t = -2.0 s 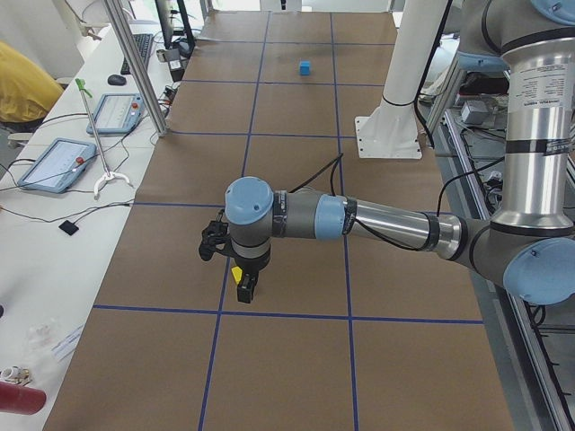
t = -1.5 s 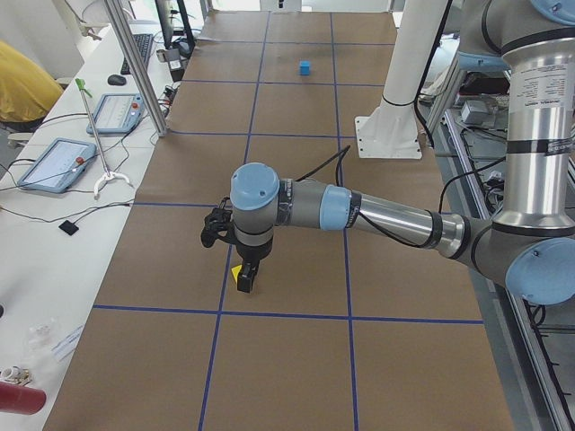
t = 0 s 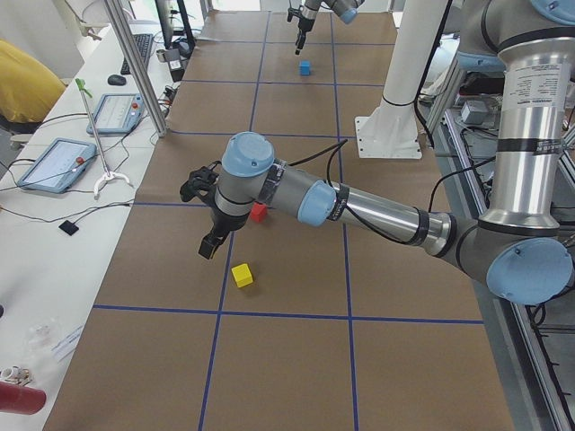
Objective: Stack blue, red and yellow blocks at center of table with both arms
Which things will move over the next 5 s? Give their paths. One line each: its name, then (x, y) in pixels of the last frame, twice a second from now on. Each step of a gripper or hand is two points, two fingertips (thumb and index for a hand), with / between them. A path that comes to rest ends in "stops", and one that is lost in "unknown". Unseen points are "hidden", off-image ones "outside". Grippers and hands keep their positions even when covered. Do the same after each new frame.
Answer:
blue block: (305, 68) (305, 68) (305, 68) (300, 73) (287, 89) (273, 105) (265, 118) (269, 123) (273, 129) stops
human hand on the right: outside outside outside outside outside outside (26, 15)/(17, 4) (31, 17)/(21, 4) (36, 19)/(25, 4) (47, 40)/(41, 31) (61, 73)/(64, 74)
robot's left gripper: (209, 255)/(230, 230) (209, 254)/(230, 229) (209, 254)/(231, 229) (209, 253)/(231, 228) (209, 254)/(231, 229) (209, 256)/(231, 230) (210, 260)/(231, 234) (210, 262)/(231, 236) (210, 262)/(231, 236) (209, 261)/(230, 235) (207, 237)/(229, 215)
robot's right gripper: (294, 55)/(294, 47) (299, 67)/(298, 58) (302, 73)/(301, 63) (303, 74)/(303, 67) (296, 80)/(295, 75) (275, 100)/(275, 94) (261, 126)/(263, 120) (271, 137)/(273, 130) (273, 136)/(274, 128) (259, 119)/(262, 107) (229, 69)/(231, 59)

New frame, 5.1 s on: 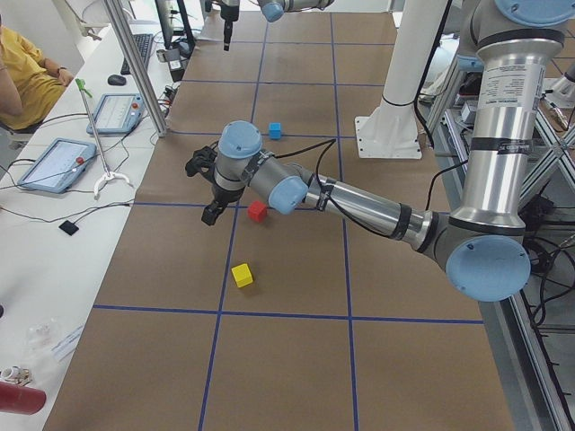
red block: (257, 212) (257, 212) (257, 212) (257, 212) (257, 209) (257, 196) (263, 169) (270, 141) (275, 119) stops
robot's left gripper: (210, 225)/(230, 204) (239, 208)/(254, 190) (248, 212)/(262, 195) (248, 218)/(262, 202) (254, 217)/(265, 204) (248, 189)/(255, 179) (256, 137)/(258, 127) (276, 120)/(276, 112) (276, 124)/(276, 116) stops
robot's right gripper: (226, 56)/(227, 47) (239, 23)/(236, 14) (251, 13)/(247, 5) (252, 13)/(247, 5) (252, 13)/(247, 5) (257, 15)/(253, 7) (265, 14)/(262, 6) stops

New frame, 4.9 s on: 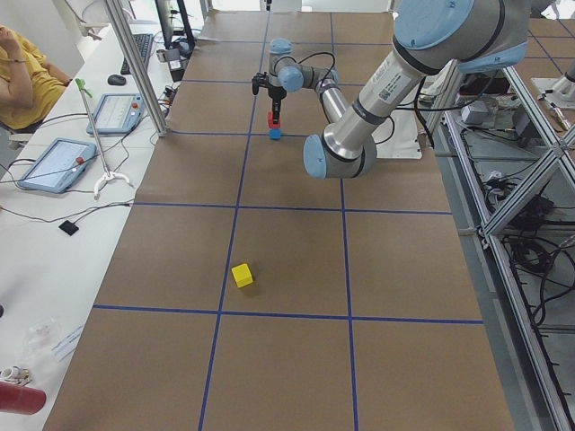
human hand on the left: (3, 35)/(3, 27) (2, 34)/(2, 26) (1, 33)/(2, 26) (6, 39)/(8, 34) (24, 62)/(30, 63) (33, 92)/(38, 98) (27, 132)/(27, 140) (25, 141)/(24, 149) (31, 129)/(32, 136) (38, 112)/(44, 118) (46, 94)/(56, 101)
robot's left gripper: (275, 126)/(276, 118) (275, 126)/(276, 119) (275, 126)/(276, 118) (275, 126)/(276, 115) (266, 133)/(271, 119) (239, 183)/(255, 169) (226, 239)/(248, 224) (226, 271)/(250, 257) (229, 279)/(252, 264) stops

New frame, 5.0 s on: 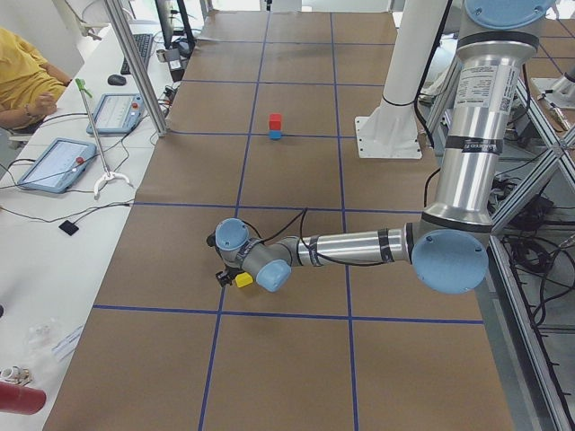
yellow block: (242, 275) (237, 256) (235, 224) (236, 169) (245, 130) (262, 110) (267, 110) (271, 110) stops
robot's left gripper: (230, 283)/(251, 269) (234, 276)/(248, 267) (223, 232)/(234, 221) (221, 170)/(229, 159) (243, 131)/(247, 122) (265, 114)/(267, 106) (272, 115)/(273, 107) (274, 116)/(275, 108) (275, 116)/(276, 108) (276, 116)/(277, 104) (263, 126)/(270, 113)

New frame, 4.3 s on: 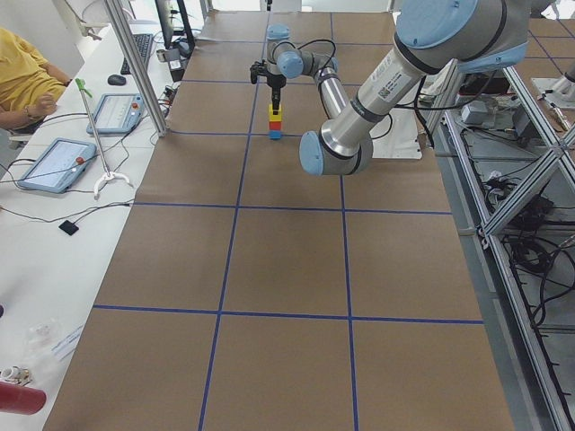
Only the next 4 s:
robot's left gripper: (275, 116)/(276, 107) (271, 117)/(275, 104) (236, 161)/(250, 146) (227, 246)/(240, 225) (240, 303)/(250, 274) (250, 310)/(256, 279) (241, 316)/(248, 285) (245, 322)/(250, 291) (244, 320)/(250, 289)
robot's right gripper: (267, 14)/(266, 6) (268, 14)/(266, 6) (272, 13)/(270, 5) (280, 10)/(278, 2) stops

